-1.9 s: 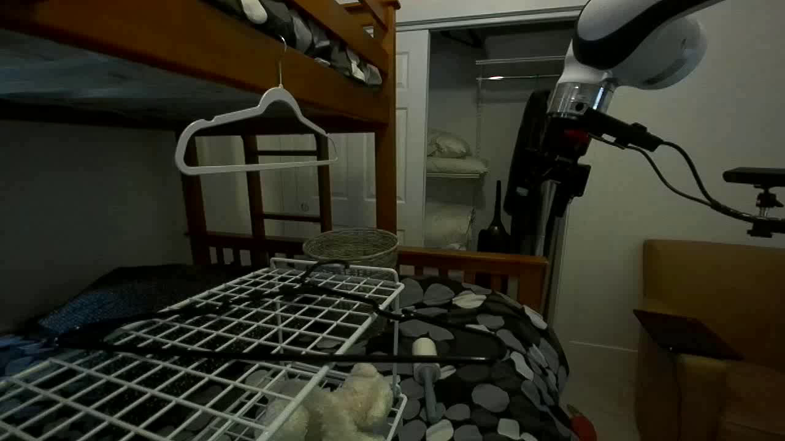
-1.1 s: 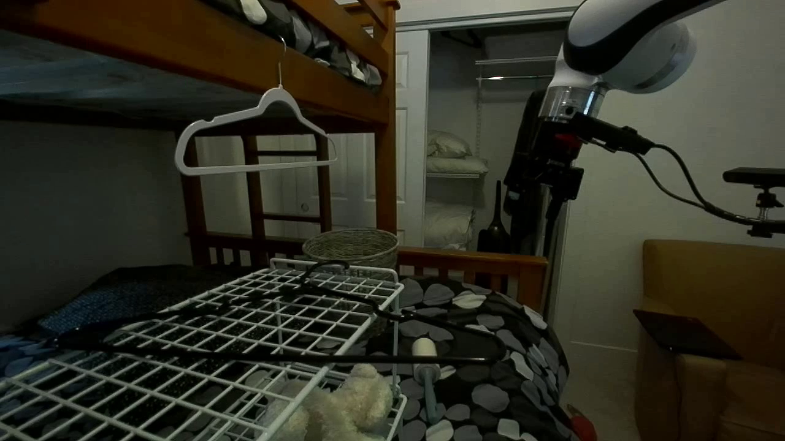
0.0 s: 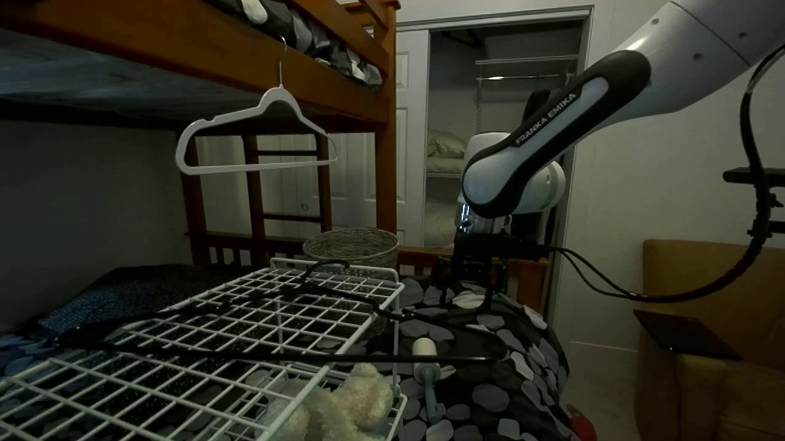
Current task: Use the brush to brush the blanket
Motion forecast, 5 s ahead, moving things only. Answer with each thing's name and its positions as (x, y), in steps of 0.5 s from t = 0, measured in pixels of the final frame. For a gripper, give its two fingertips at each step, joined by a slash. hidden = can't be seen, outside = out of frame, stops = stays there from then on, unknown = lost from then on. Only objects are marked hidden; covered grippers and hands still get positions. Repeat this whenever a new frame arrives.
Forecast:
lint brush with gray-blue handle: (427, 374) (427, 374) (427, 374) (427, 374) (427, 374) (427, 374) (426, 373) (423, 368) (421, 344) (421, 323) hidden
gripper: (485, 308)/(445, 306) (482, 308)/(441, 306) (473, 342)/(432, 343) (470, 366)/(430, 369) (457, 366)/(419, 369) (446, 374)/(409, 377) (440, 381)/(414, 384) (430, 382)/(421, 383) (427, 348)/(419, 349) (424, 315)/(417, 315) (454, 309)/(447, 311)

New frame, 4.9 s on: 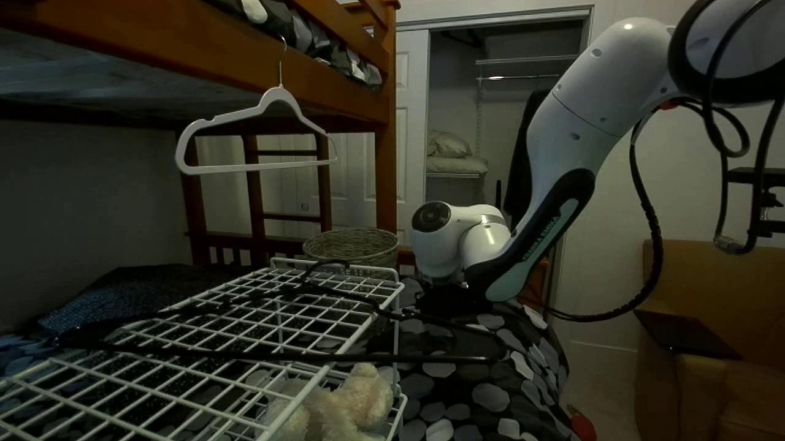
gripper: (449, 310)/(442, 311) (470, 309)/(463, 310) (465, 300)/(459, 303) (448, 309)/(442, 311) (452, 325)/(446, 326) (464, 325)/(458, 325) (481, 327)/(475, 326) (490, 334)/(484, 332) (496, 338)/(490, 336) (497, 327)/(491, 326) (492, 305)/(486, 305)

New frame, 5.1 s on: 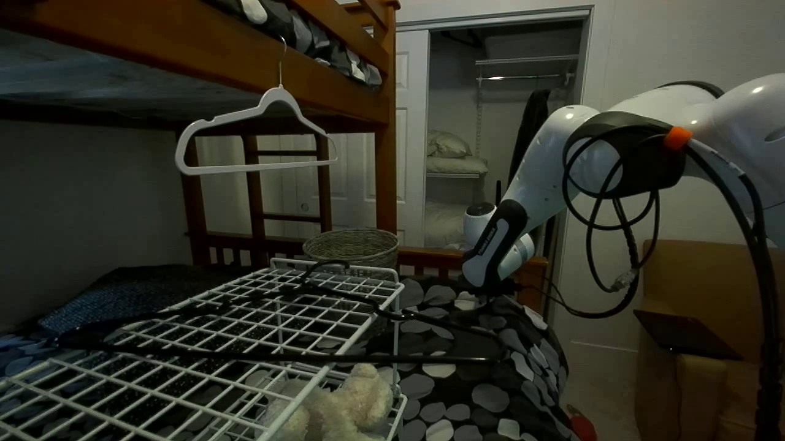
gripper: (488, 302)/(482, 301) (468, 297)/(462, 298) (444, 306)/(438, 308) (438, 313)/(432, 314) (432, 329)/(426, 331) (446, 354)/(439, 356) (487, 358)/(481, 360) (513, 358)/(506, 358) (497, 327)/(490, 327) (455, 321)/(448, 323) (423, 336)/(415, 339)

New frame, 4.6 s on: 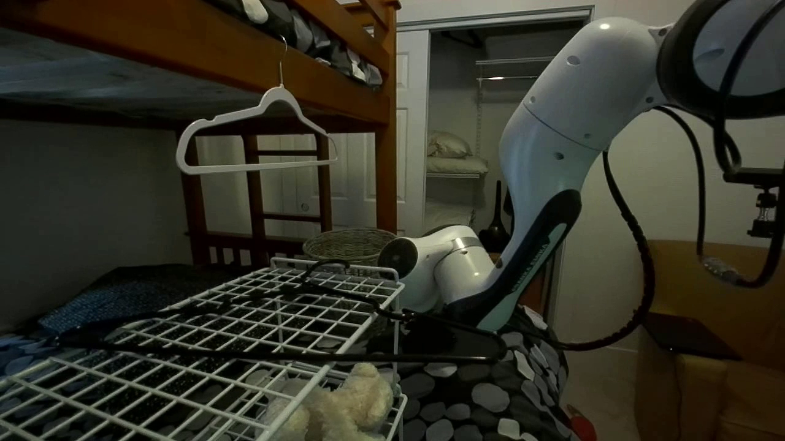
gripper: (444, 325)/(437, 327) (422, 337)/(415, 340) (422, 338)/(415, 341) (415, 338)/(409, 343) (420, 364)/(415, 370) (447, 378)/(440, 381) (474, 379)/(467, 381) (496, 390)/(488, 390) (510, 393)/(502, 391) (508, 351)/(500, 351) (482, 315)/(475, 317)

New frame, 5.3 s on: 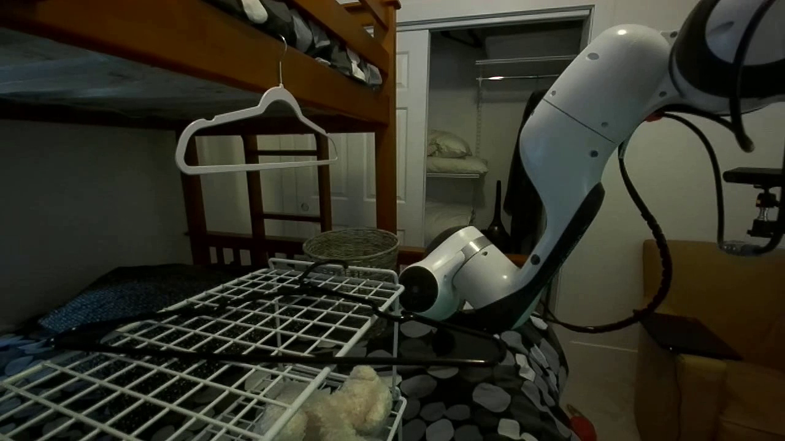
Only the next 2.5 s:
gripper: (461, 300)/(454, 303) (431, 314)/(426, 318) (426, 338)/(421, 342) (419, 338)/(398, 354) (419, 332)/(383, 343) (462, 357)/(421, 364)

